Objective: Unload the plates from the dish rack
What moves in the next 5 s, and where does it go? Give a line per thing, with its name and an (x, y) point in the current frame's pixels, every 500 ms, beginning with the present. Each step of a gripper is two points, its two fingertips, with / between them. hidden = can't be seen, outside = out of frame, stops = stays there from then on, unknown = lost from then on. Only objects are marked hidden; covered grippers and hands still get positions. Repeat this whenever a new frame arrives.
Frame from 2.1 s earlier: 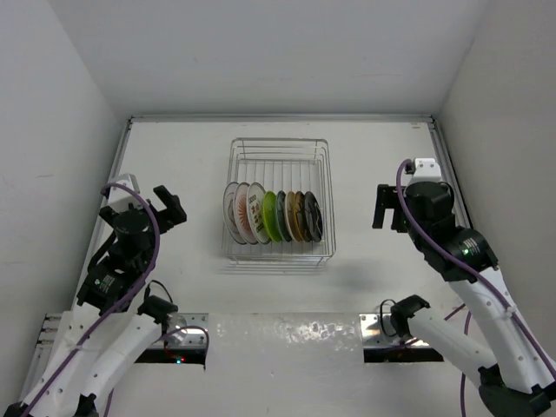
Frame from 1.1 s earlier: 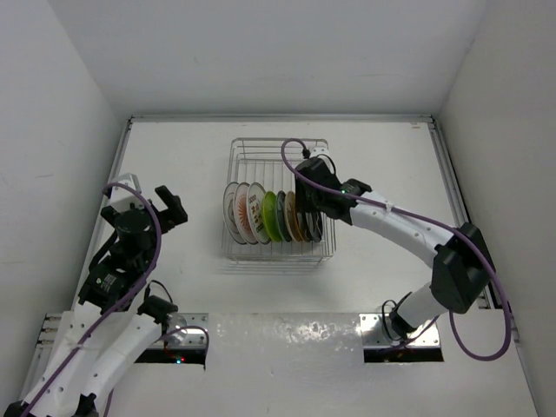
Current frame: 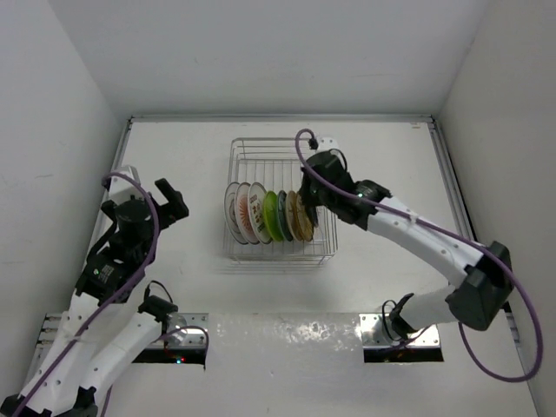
black plate: (310, 201) (287, 171) (257, 180) (231, 181) (168, 152) (182, 174) (186, 173) stops
yellow patterned plate: (304, 216) (304, 216) (304, 216) (304, 216) (304, 216) (304, 216) (304, 216) (304, 216) (304, 202) (279, 159) (250, 173)
robot's left gripper: (145, 205)/(181, 192) (188, 162)/(207, 148) (236, 182)/(246, 169) (218, 172)/(220, 171) (141, 145)/(143, 142) (159, 177)/(168, 164) (164, 183)/(180, 160) (140, 162)/(161, 136) (145, 172)/(170, 151) (188, 151)/(198, 133) (194, 168)/(204, 150)
robot's right gripper: (303, 190)/(303, 190) (284, 171)/(284, 171) (243, 213)/(243, 212) (237, 223)/(247, 185) (299, 154)/(335, 143) (295, 183)/(326, 174) (292, 195)/(307, 191) (298, 210)/(302, 210) (296, 198)/(297, 198) (267, 181)/(268, 180) (238, 205)/(238, 204)

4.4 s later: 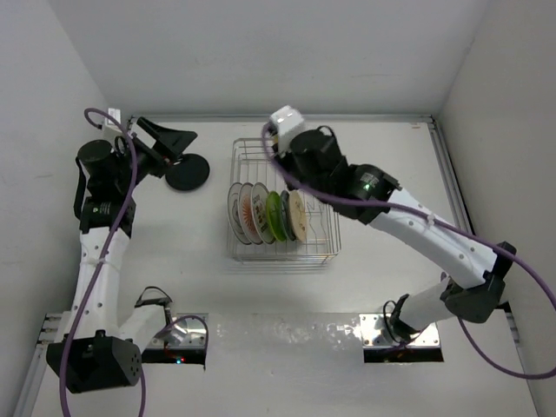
yellow patterned plate: (285, 156) (256, 170) (227, 184) (211, 172) (192, 158) (186, 165) (184, 172) stops
cream floral plate: (297, 216) (297, 216) (297, 216) (297, 216) (297, 216) (297, 216) (297, 216) (297, 216) (297, 216) (301, 213) (301, 166)
robot's left gripper: (180, 150)/(194, 133) (193, 163)/(202, 145) (202, 173)/(202, 172) (184, 165)/(184, 163) (164, 161)/(164, 160) (159, 166)/(161, 164) (155, 187)/(169, 163) (131, 148)/(153, 122) (138, 186)/(166, 167) (143, 183)/(172, 165) (161, 147)/(183, 131)
robot's right gripper: (280, 165)/(281, 164) (246, 205)/(246, 204) (219, 204)/(219, 203) (235, 193)/(253, 160) (290, 187)/(325, 163) (289, 201)/(321, 179) (287, 201)/(318, 187) (290, 200)/(308, 195) (287, 207)/(294, 205) (291, 203)/(292, 203) (287, 162)/(288, 162)

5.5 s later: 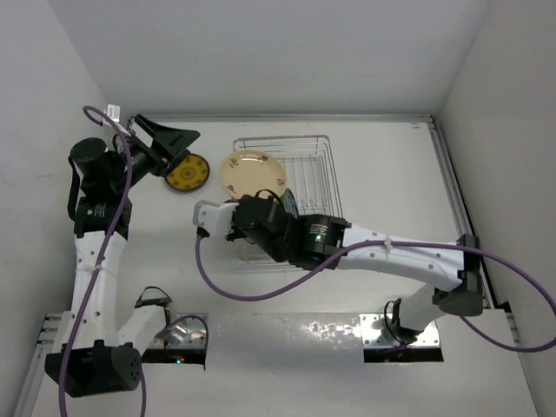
cream floral plate: (253, 175) (222, 174) (207, 168) (183, 152) (184, 163) (186, 170) stops
blue patterned plate: (291, 214) (291, 214) (291, 214) (291, 214) (291, 214) (291, 214) (291, 214) (293, 213) (295, 211) (300, 208) (299, 164)
white plate with orange sunburst: hidden (255, 212) (255, 212) (255, 212) (255, 212) (255, 212) (255, 212) (256, 212) (259, 212) (265, 208) (267, 208)
white plate with thin dark rings: hidden hidden (245, 213) (245, 213) (245, 213) (245, 213) (245, 213) (245, 213) (249, 212) (255, 208) (256, 208)
wire dish rack: (287, 199) (287, 199) (287, 199) (287, 199) (287, 199) (287, 199) (287, 199) (287, 199) (289, 197) (297, 198) (299, 198)
robot's left gripper: (189, 150)/(198, 133) (200, 162)/(202, 158) (188, 161)/(189, 159) (157, 154)/(158, 152) (161, 166)/(164, 161) (158, 178)/(175, 155) (132, 160)/(157, 136) (143, 202)/(171, 184) (142, 199)/(171, 182) (143, 199)/(172, 182) (153, 177)/(179, 159)
robot's right gripper: (244, 196)/(244, 196) (212, 197)/(212, 196) (215, 200)/(226, 166) (292, 175)/(327, 153) (302, 203)/(334, 181) (299, 202)/(330, 189) (287, 200)/(306, 195) (284, 201)/(289, 200) (289, 200)/(289, 200) (298, 195)/(298, 195) (286, 152)/(286, 152)

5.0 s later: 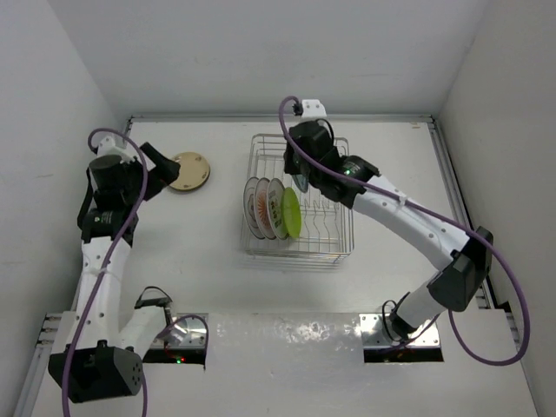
blue patterned plate: (299, 166) (274, 166) (241, 176) (213, 166) (182, 159) (185, 171) stops
lime green plate: (291, 212) (291, 212) (291, 212) (291, 212) (291, 212) (291, 212) (291, 212) (291, 212) (293, 208) (300, 187) (282, 160)
robot's left gripper: (151, 181)/(178, 164) (198, 160)/(210, 142) (215, 176)/(218, 171) (190, 167)/(192, 166) (159, 161)/(160, 159) (157, 185)/(173, 160) (153, 169)/(176, 146) (147, 194)/(176, 178) (148, 198)/(177, 182) (146, 177)/(173, 159) (193, 153)/(205, 134)
robot's right gripper: (287, 154)/(287, 154) (246, 197)/(246, 197) (223, 199)/(223, 199) (241, 196)/(263, 165) (298, 191)/(333, 172) (289, 202)/(321, 186) (283, 196)/(303, 192) (279, 200)/(290, 199) (281, 201)/(282, 201) (288, 181)/(288, 181) (267, 182)/(267, 182)

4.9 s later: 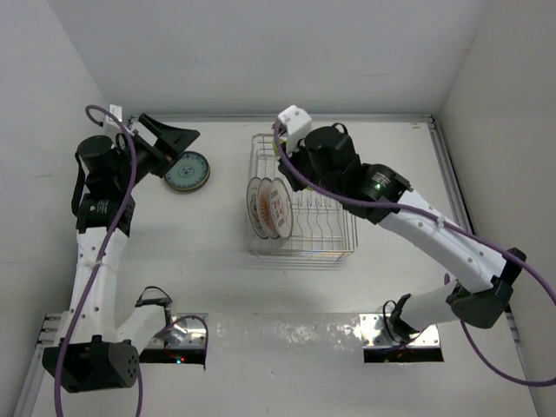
lime green plate: (291, 160) (254, 161) (218, 163) (190, 164) (186, 166) stops
white plate with red characters: (281, 208) (281, 208) (281, 208) (281, 208) (281, 208) (281, 208) (281, 208) (281, 201) (271, 174) (248, 169) (226, 181)
robot's left gripper: (184, 150)/(198, 132) (217, 169)/(228, 153) (211, 169)/(212, 167) (161, 166)/(162, 164) (156, 172)/(169, 147) (138, 154)/(160, 129) (133, 204)/(161, 184) (131, 204)/(160, 184) (151, 173)/(175, 154) (189, 164)/(195, 145) (198, 187)/(202, 177)
robot's right gripper: (280, 167)/(280, 166) (237, 205)/(237, 204) (225, 217)/(234, 181) (278, 205)/(310, 175) (293, 200)/(327, 177) (274, 195)/(300, 186) (266, 197)/(277, 195) (271, 195)/(271, 195) (265, 174)/(265, 174) (231, 199)/(231, 199) (214, 207)/(214, 207)

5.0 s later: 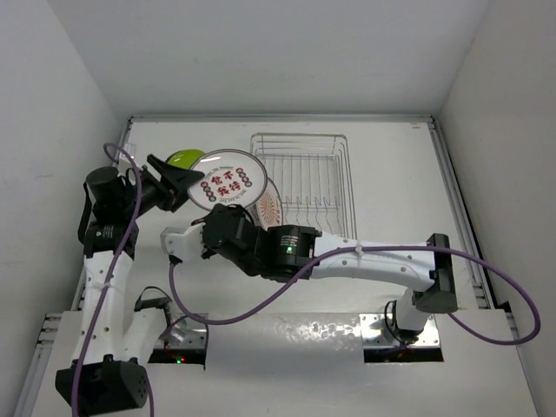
white plate with red characters: (227, 181) (203, 200) (202, 233) stops
white plate with orange sunburst: (269, 207) (269, 207) (269, 207) (269, 207) (269, 207) (270, 205) (273, 198) (262, 180) (246, 191) (225, 203) (199, 219)
robot's left gripper: (197, 187)/(202, 174) (179, 200)/(179, 198) (176, 244)/(180, 234) (166, 241)/(181, 214) (138, 202)/(164, 180) (140, 205)/(167, 186) (141, 205)/(169, 185) (162, 171)/(183, 154) (192, 179)/(199, 160) (200, 190)/(201, 188) (170, 206)/(171, 205)
robot's right gripper: (215, 206)/(215, 206) (216, 216)/(227, 178) (261, 172)/(294, 150) (252, 194)/(281, 185) (256, 193)/(270, 191) (256, 195)/(259, 195) (262, 192)/(262, 192) (264, 158)/(264, 158) (242, 222)/(242, 222) (213, 235)/(213, 235) (217, 221)/(233, 184)

